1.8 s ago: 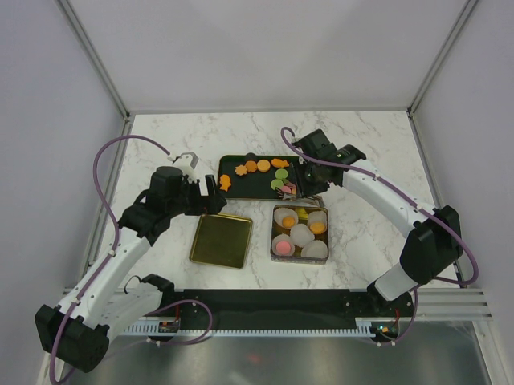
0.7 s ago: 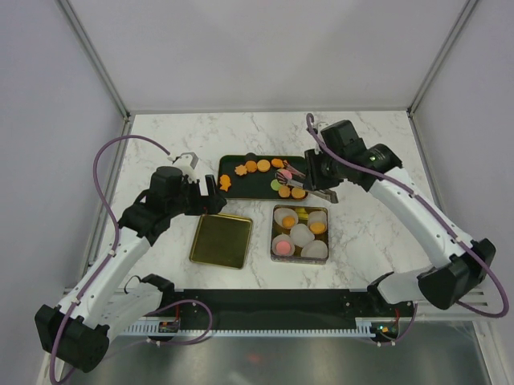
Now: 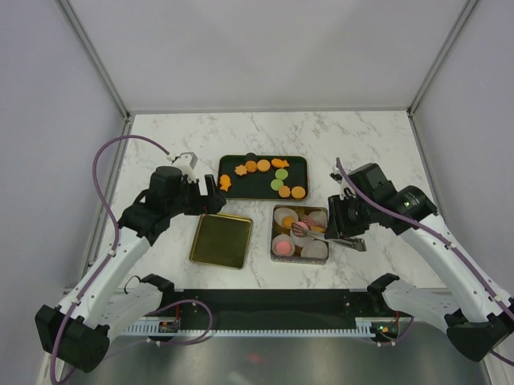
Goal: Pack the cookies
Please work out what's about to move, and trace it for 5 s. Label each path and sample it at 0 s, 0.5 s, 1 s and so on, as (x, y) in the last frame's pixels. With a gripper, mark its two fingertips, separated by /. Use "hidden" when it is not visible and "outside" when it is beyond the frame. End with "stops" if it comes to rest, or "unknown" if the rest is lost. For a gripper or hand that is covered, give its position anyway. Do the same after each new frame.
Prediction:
metal tongs: (328, 236) (327, 238) (326, 238) (320, 218) (310, 195) (304, 188) (302, 191) (301, 193) (301, 194) stops
robot's right gripper: (326, 236)/(333, 234) (325, 240)/(333, 239) (323, 238)/(334, 236) (319, 227)/(331, 225) (306, 193)/(317, 190) (299, 189)/(311, 186) (297, 190)/(309, 187) (297, 194)/(309, 192) (298, 196)/(309, 193) stops

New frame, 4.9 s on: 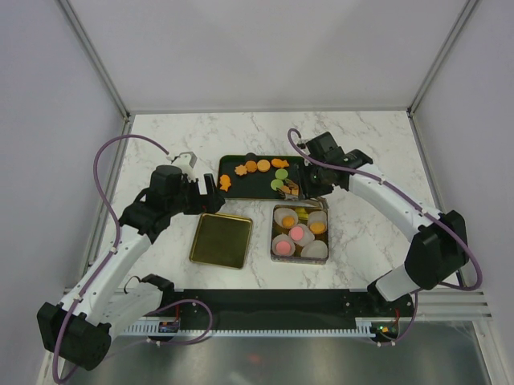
orange round cookie: (285, 190) (285, 190) (285, 190) (285, 191) (287, 189) (288, 185) (288, 183) (293, 189) (308, 227) (315, 243) (317, 247)
metal tongs: (304, 197) (304, 198) (304, 199) (303, 200) (301, 196) (303, 193) (307, 192) (316, 200) (332, 238) (340, 253) (341, 253)
robot's right gripper: (300, 198)/(310, 195) (301, 199)/(311, 197) (301, 199)/(312, 197) (299, 202)/(309, 200) (299, 200)/(307, 199) (297, 189)/(304, 188) (301, 188)/(308, 187) (314, 201)/(322, 200) (334, 245)/(341, 246) (337, 251)/(345, 252) (337, 254)/(347, 254)

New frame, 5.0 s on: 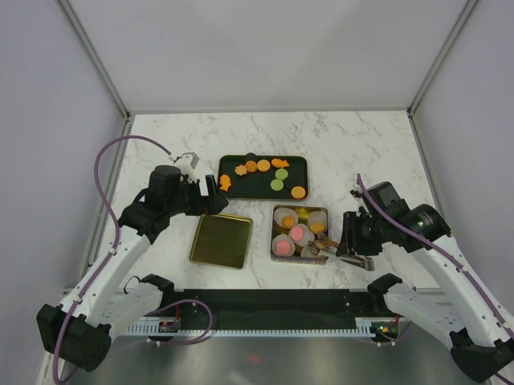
metal tongs: (341, 253) (341, 253) (320, 204) (354, 170) (357, 175) stops
Santa tin lid with gold inside: (221, 241) (221, 241) (221, 241) (221, 241) (221, 241) (221, 241) (221, 240) (224, 233) (228, 228) (229, 223) (234, 210)
robot's left gripper: (203, 202)/(226, 202) (203, 202)/(226, 202) (203, 202)/(227, 202) (207, 204)/(230, 204) (208, 205)/(231, 205) (204, 205)/(228, 204) (186, 213)/(208, 207) (190, 225)/(202, 221) (200, 226)/(200, 226) (200, 221)/(200, 221) (206, 201)/(206, 201)
robot's right gripper: (337, 254)/(347, 254) (336, 252)/(347, 253) (317, 202)/(328, 202) (352, 161)/(361, 165) (352, 175)/(364, 181) (346, 184)/(364, 192) (332, 170)/(349, 176) (307, 182)/(323, 184) (305, 184)/(321, 185) (289, 191)/(304, 190) (257, 197)/(270, 195)

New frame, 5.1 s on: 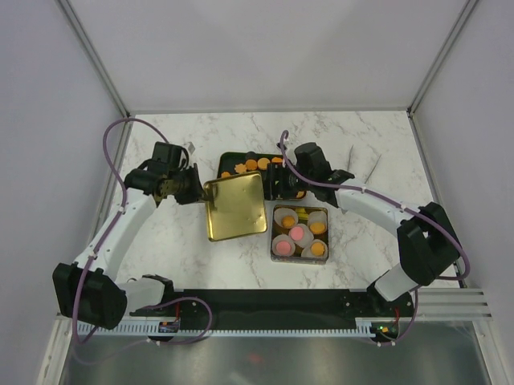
Santa tin lid with gold inside: (235, 206) (244, 201) (254, 202) (263, 201) (270, 177) (268, 172) (268, 170) (267, 168) (284, 170) (294, 178) (301, 213)
robot's left gripper: (208, 199)/(208, 199) (213, 194)/(213, 194) (225, 194)/(225, 194) (236, 193)/(238, 192) (228, 173)/(250, 182) (258, 191)/(274, 216) (268, 178)/(279, 197) (273, 180)/(275, 183) (283, 180)/(285, 183) (287, 179)/(290, 181) (294, 205)/(295, 204)
robot's right gripper: (256, 197)/(268, 195) (281, 179)/(294, 181) (273, 187)/(287, 187) (273, 184)/(275, 184) (280, 162)/(282, 163) (279, 158)/(281, 159) (279, 155)/(281, 157) (280, 152)/(282, 154) (289, 139)/(306, 146) (324, 124)/(348, 131) (324, 177)/(347, 181)

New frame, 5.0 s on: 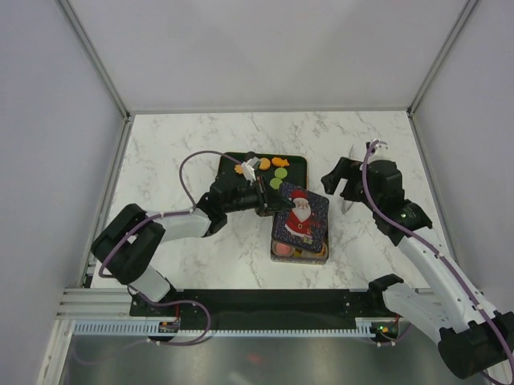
Santa tin lid with gold inside: (301, 217) (306, 215) (307, 222) (306, 226) (305, 229) (302, 231) stops
robot's left gripper: (294, 206)/(295, 205) (297, 204)/(298, 202) (299, 210)/(299, 209) (297, 215)/(297, 213) (295, 220)/(296, 218) (291, 223)/(293, 217) (289, 223)/(291, 216) (284, 222)/(286, 215) (274, 223)/(276, 216) (269, 225)/(271, 217) (263, 225)/(270, 219)
robot's right gripper: (324, 178)/(348, 183) (323, 198)/(346, 203) (320, 209)/(341, 214) (318, 212)/(337, 218) (316, 215)/(334, 221) (313, 221)/(332, 227) stops

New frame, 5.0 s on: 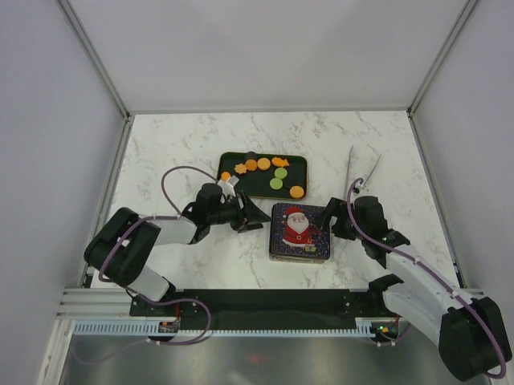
robot's left gripper: (262, 225)/(270, 218) (263, 230)/(273, 225) (269, 229)/(279, 227) (272, 232)/(283, 230) (272, 233)/(283, 231) (272, 233)/(283, 231) (273, 234)/(283, 232) (275, 234)/(283, 233) (277, 235)/(284, 233) (276, 236)/(282, 234) (267, 238)/(278, 234)
robot's right gripper: (313, 221)/(331, 227) (314, 220)/(333, 226) (314, 222)/(333, 227) (309, 224)/(329, 228) (309, 225)/(329, 228) (307, 226)/(327, 228) (305, 226)/(327, 227) (303, 225)/(327, 225) (304, 223)/(327, 223) (304, 223)/(326, 224) (297, 226)/(320, 225)

